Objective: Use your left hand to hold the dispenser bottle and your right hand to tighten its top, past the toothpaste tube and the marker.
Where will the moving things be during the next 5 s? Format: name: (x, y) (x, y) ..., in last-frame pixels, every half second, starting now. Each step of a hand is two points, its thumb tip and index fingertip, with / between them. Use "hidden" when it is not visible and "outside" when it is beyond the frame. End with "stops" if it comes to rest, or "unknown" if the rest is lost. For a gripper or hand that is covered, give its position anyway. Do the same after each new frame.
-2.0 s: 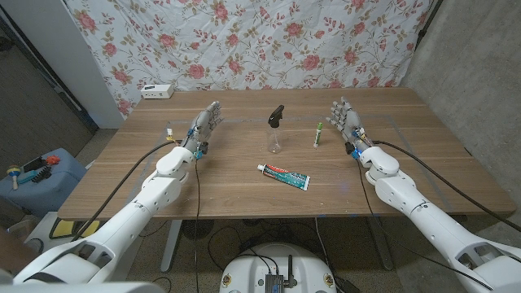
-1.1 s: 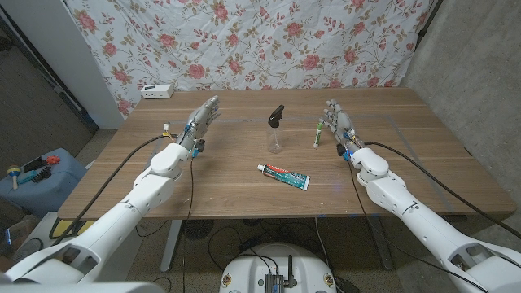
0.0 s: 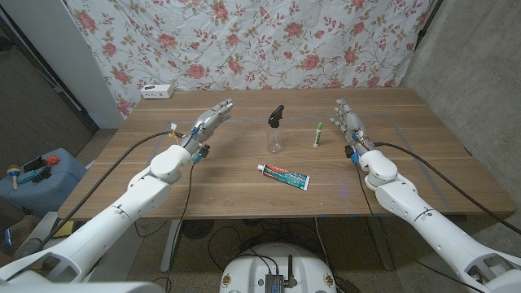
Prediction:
left hand: (230, 116)/(231, 100) (241, 116)/(236, 103) (249, 120)/(241, 107) (256, 128)/(247, 111) (264, 132)/(255, 115) (269, 134)/(260, 117) (273, 137)/(265, 120) (275, 138)/(267, 122) (278, 139)/(269, 125) stops
right hand: (331, 120)/(341, 99) (333, 119)/(343, 99) (334, 120)/(344, 100) (335, 121)/(345, 101) (336, 121)/(346, 102) (337, 121)/(347, 103) (338, 121)/(348, 103) stops

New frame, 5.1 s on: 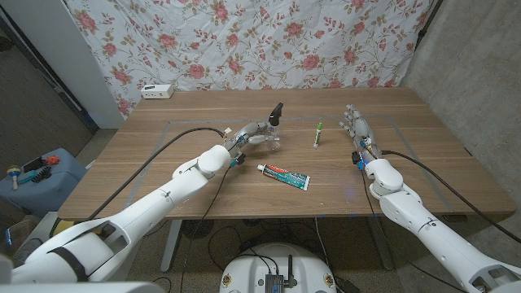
clear spray bottle with black trigger top: (274, 128) (275, 127) (274, 125) (274, 124) (272, 121) (272, 119) (272, 116) (275, 114) (276, 113) stops
left hand: (279, 138)/(272, 126) (280, 137)/(272, 125) (279, 135)/(272, 123) (278, 133)/(271, 121) (276, 131)/(269, 120) (275, 128)/(269, 116) (275, 125)/(269, 113) (277, 123)/(271, 111) (279, 122)/(274, 110) stops
right hand: (339, 124)/(350, 105) (339, 124)/(350, 106) (339, 125)/(349, 107) (339, 125)/(349, 107) (339, 124)/(348, 105) (336, 120)/(342, 101) (334, 115)/(337, 95) (333, 109)/(333, 89) (327, 100)/(326, 84) (322, 91)/(320, 79) (313, 88)/(315, 77)

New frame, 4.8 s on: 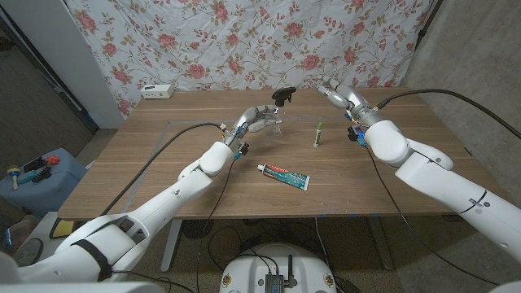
clear spray bottle with black trigger top: (279, 112) (281, 112) (283, 112) (283, 112) (285, 115) (286, 117) stops
left hand: (282, 121)/(277, 109) (283, 121)/(279, 108) (285, 122)/(280, 108) (286, 123)/(281, 109) (286, 125)/(282, 112) (287, 127)/(283, 114) (290, 129)/(285, 115) stops
right hand: (317, 88)/(317, 77) (308, 88)/(313, 76) (303, 91)/(310, 74) (300, 94)/(306, 75) (298, 101)/(302, 79) (297, 105)/(299, 82) (296, 107)/(296, 85) (295, 107)/(299, 87) (294, 106)/(300, 88) stops

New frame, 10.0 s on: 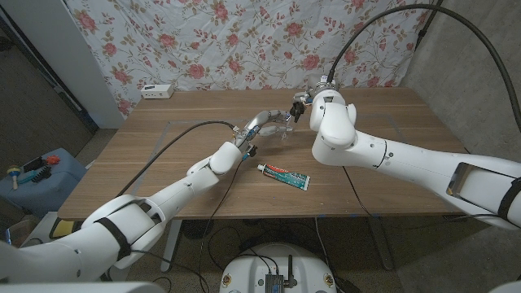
right hand: (291, 101)/(299, 94) (293, 99)/(300, 94) (293, 98)/(300, 94) (295, 94)/(303, 91) (299, 91)/(306, 87) (302, 90)/(309, 85) (304, 95)/(310, 84) (309, 99)/(312, 86) (315, 99)/(311, 88) (320, 99)/(311, 90) (319, 100)/(307, 92)

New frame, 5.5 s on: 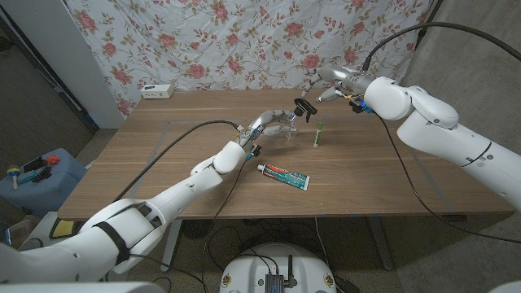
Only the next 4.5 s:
right hand: (318, 100)/(303, 95) (314, 103)/(299, 100) (313, 106)/(299, 103) (314, 109)/(299, 103) (314, 111)/(300, 103) (312, 113)/(300, 103) (310, 114)/(300, 103) (307, 112)/(300, 103) (304, 112)/(301, 104) (302, 112)/(302, 104)

